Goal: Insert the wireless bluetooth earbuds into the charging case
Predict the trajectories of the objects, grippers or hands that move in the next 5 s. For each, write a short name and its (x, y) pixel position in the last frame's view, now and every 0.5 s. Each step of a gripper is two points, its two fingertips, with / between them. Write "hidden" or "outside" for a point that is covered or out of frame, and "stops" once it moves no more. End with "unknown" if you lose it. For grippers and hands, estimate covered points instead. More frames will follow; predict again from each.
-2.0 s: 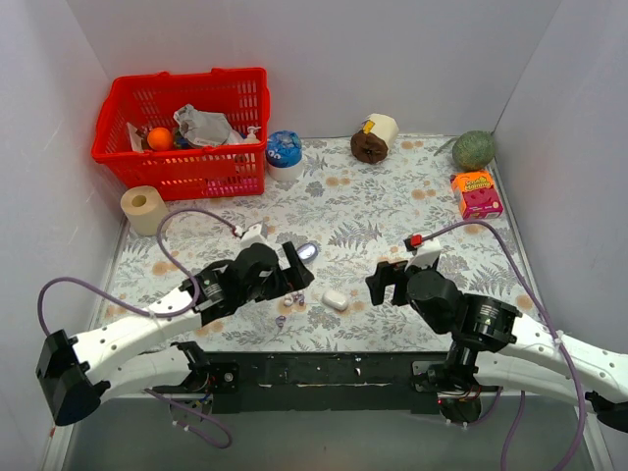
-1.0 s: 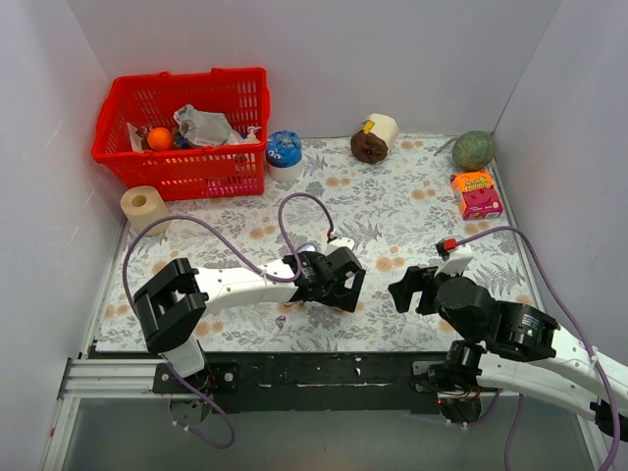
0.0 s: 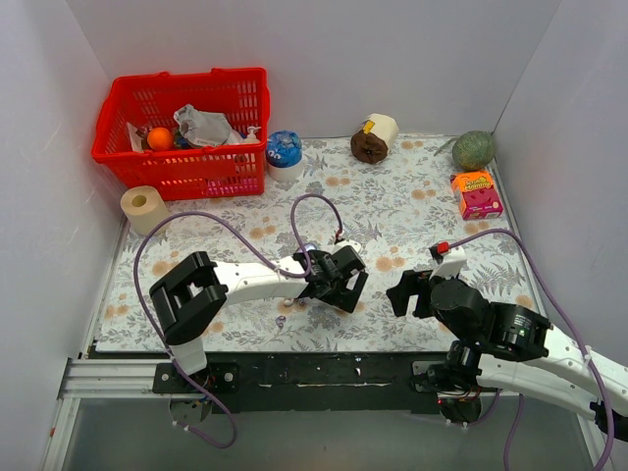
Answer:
robot's left gripper: (315, 289)/(349, 304) (317, 293)/(348, 306) (318, 293)/(348, 305) (317, 294)/(348, 305) (317, 295)/(341, 304) (302, 279)/(320, 296) (309, 275)/(325, 301) (306, 272)/(322, 298) stops
robot's right gripper: (388, 290)/(418, 285) (389, 291)/(419, 286) (390, 291)/(419, 286) (389, 291)/(419, 286) (388, 291)/(418, 286) (355, 267)/(388, 253) (306, 279)/(335, 262) (303, 283)/(328, 267) (309, 283)/(332, 269) (320, 277)/(342, 266) (312, 276)/(328, 268)

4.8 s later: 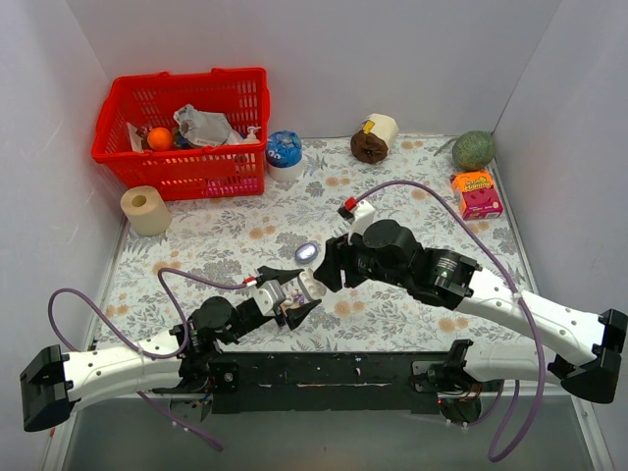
white charging case: (303, 288) (308, 284) (312, 280) (317, 276) (335, 267) (335, 269) (330, 274) (329, 275) (328, 276) (319, 276) (297, 274)
robot's left gripper: (305, 272)/(321, 298) (305, 272)/(321, 298) (306, 272)/(321, 298) (299, 259)/(325, 292) (315, 260)/(332, 294) (336, 281)/(342, 309) (335, 273)/(341, 295) (334, 277)/(338, 294) (334, 274)/(338, 291) (332, 280)/(335, 290) (297, 269)/(301, 278)
robot's right gripper: (315, 273)/(333, 263) (314, 276)/(325, 269) (317, 276)/(320, 274) (325, 265)/(325, 265) (346, 254)/(346, 254) (338, 256)/(338, 256) (333, 262)/(333, 262) (330, 264)/(330, 264) (329, 263)/(329, 263) (327, 265)/(328, 264) (336, 243)/(348, 230)

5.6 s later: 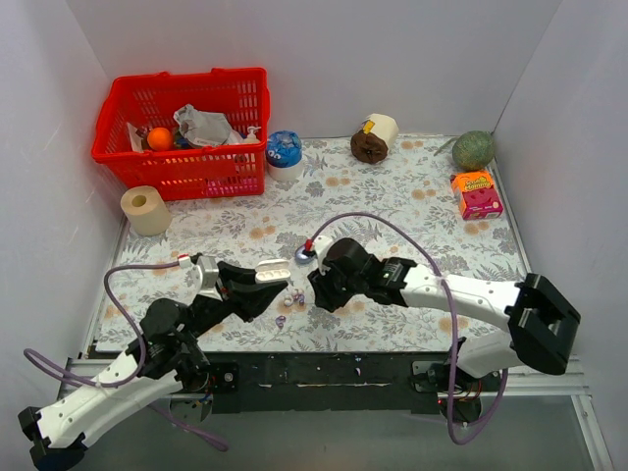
white charging case: (272, 271) (263, 272) (261, 274) (259, 274) (259, 275) (258, 273) (261, 272) (263, 270) (265, 271) (268, 272) (271, 273)
robot's left gripper: (282, 271)/(287, 280) (271, 272)/(276, 280) (270, 274)/(275, 282) (270, 275)/(275, 282) (269, 275)/(274, 283) (268, 274)/(273, 281) (270, 273)/(276, 280) (271, 272)/(277, 279) (272, 271)/(278, 278) (277, 274)/(282, 281) (279, 275)/(284, 282)
robot's right gripper: (316, 302)/(324, 293) (299, 289)/(308, 281) (295, 289)/(306, 281) (291, 294)/(304, 285) (295, 290)/(301, 286) (318, 280)/(322, 278) (331, 282)/(344, 277) (340, 276)/(351, 272) (352, 270)/(352, 270) (346, 283)/(346, 283) (342, 273)/(342, 273)

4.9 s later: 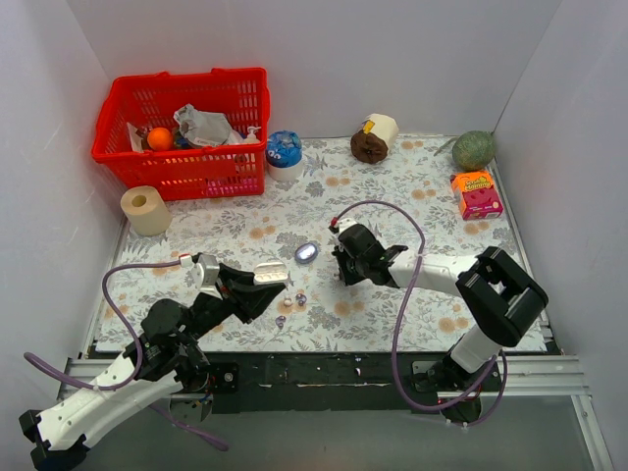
white charging case: (271, 273) (271, 273) (272, 273) (272, 273) (272, 273) (273, 273) (273, 273) (278, 271) (305, 277) (321, 286) (323, 291)
white earbud: hidden hidden hidden hidden hidden hidden hidden hidden (348, 297) (342, 297) (336, 297)
robot's left gripper: (279, 275)/(284, 282) (279, 274)/(284, 281) (280, 274)/(285, 281) (280, 274)/(285, 281) (281, 274)/(286, 281) (281, 275)/(286, 282) (281, 275)/(286, 282) (287, 273)/(292, 280) (313, 281)/(316, 290) (332, 294)/(330, 304) (331, 296)/(329, 306)
robot's right gripper: (343, 275)/(343, 275) (348, 268)/(356, 264) (325, 276)/(338, 267) (326, 280)/(339, 271) (330, 275)/(340, 269) (336, 272)/(342, 269) (341, 268)/(341, 268) (345, 257)/(345, 257) (355, 290)/(355, 290) (346, 299)/(346, 299) (339, 298)/(339, 298)

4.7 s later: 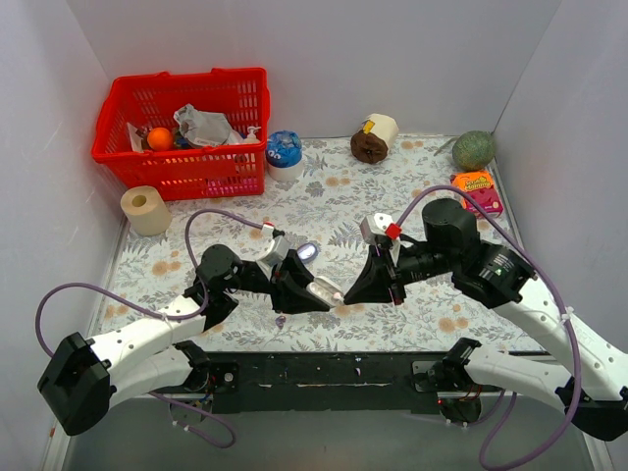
white charging case: (325, 290) (323, 291) (323, 289) (323, 288) (323, 288) (322, 289) (324, 286) (323, 279) (323, 262) (316, 256) (310, 256)
white earbud: (339, 297) (334, 296) (333, 297) (331, 296) (331, 293) (332, 292) (331, 288) (333, 279) (331, 262) (324, 256) (319, 256)
robot's left gripper: (332, 296)/(330, 306) (331, 296)/(329, 306) (332, 295)/(330, 305) (333, 294)/(330, 304) (334, 294)/(331, 304) (333, 295)/(330, 305) (335, 294)/(332, 303) (334, 284)/(332, 293) (333, 266)/(333, 275) (325, 260)/(327, 269) (318, 259)/(321, 267)
robot's right gripper: (343, 299)/(343, 299) (339, 299)/(339, 299) (337, 300)/(337, 300) (334, 297)/(334, 297) (331, 297)/(331, 297) (334, 293)/(334, 293) (333, 290)/(333, 290) (336, 274)/(337, 265) (347, 239)/(365, 221) (353, 205)/(391, 181) (333, 217)/(366, 186)

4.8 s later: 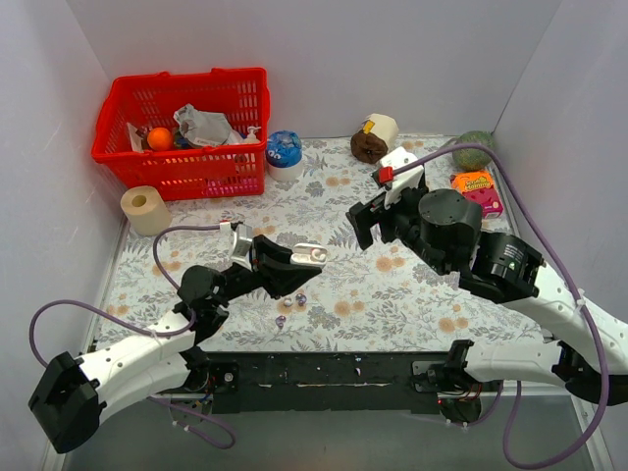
robot's right gripper: (348, 211)/(384, 186) (320, 241)/(340, 214) (314, 263)/(318, 256) (319, 268)/(322, 264) (322, 260)/(325, 257) (321, 264)/(326, 256) (319, 264)/(325, 256) (320, 260)/(320, 260) (328, 252)/(328, 252) (327, 253)/(335, 242) (326, 257)/(333, 245)

